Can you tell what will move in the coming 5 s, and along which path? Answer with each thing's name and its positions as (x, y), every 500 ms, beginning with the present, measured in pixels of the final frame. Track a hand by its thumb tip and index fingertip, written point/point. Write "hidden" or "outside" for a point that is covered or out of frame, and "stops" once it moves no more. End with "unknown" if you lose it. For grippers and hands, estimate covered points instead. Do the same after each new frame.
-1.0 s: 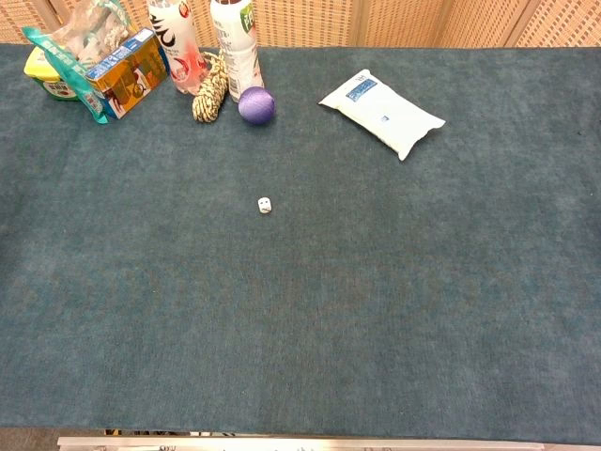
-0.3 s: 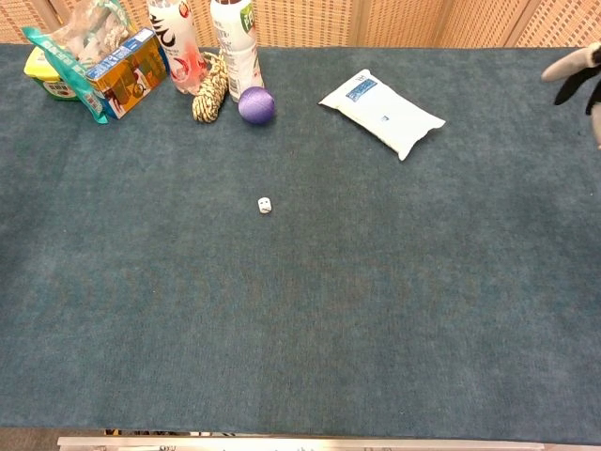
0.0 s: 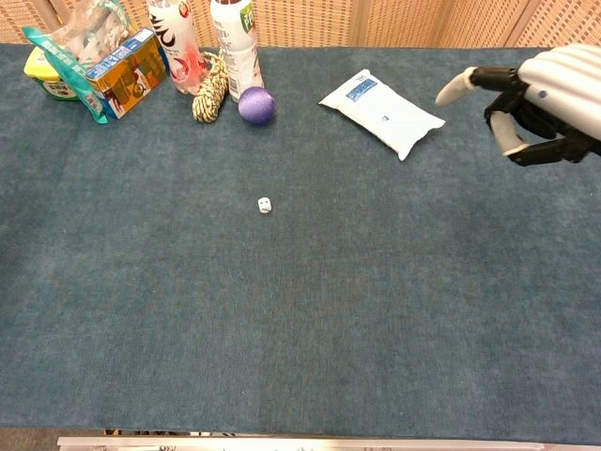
small white die: (265, 205) (265, 205) (265, 205) (265, 205) (265, 205) (265, 205) (267, 209) (275, 213) (275, 213) (285, 216) (292, 219)
five-fingered robot hand: (497, 115)/(439, 101) (394, 148)/(329, 137) (351, 166)/(296, 165) (327, 169)/(291, 183) (295, 170)/(268, 185) (280, 177)/(259, 193) (281, 188)/(259, 205) (295, 184)/(269, 197) (285, 196)/(262, 210) (309, 191)/(282, 204) (390, 148)/(355, 146)

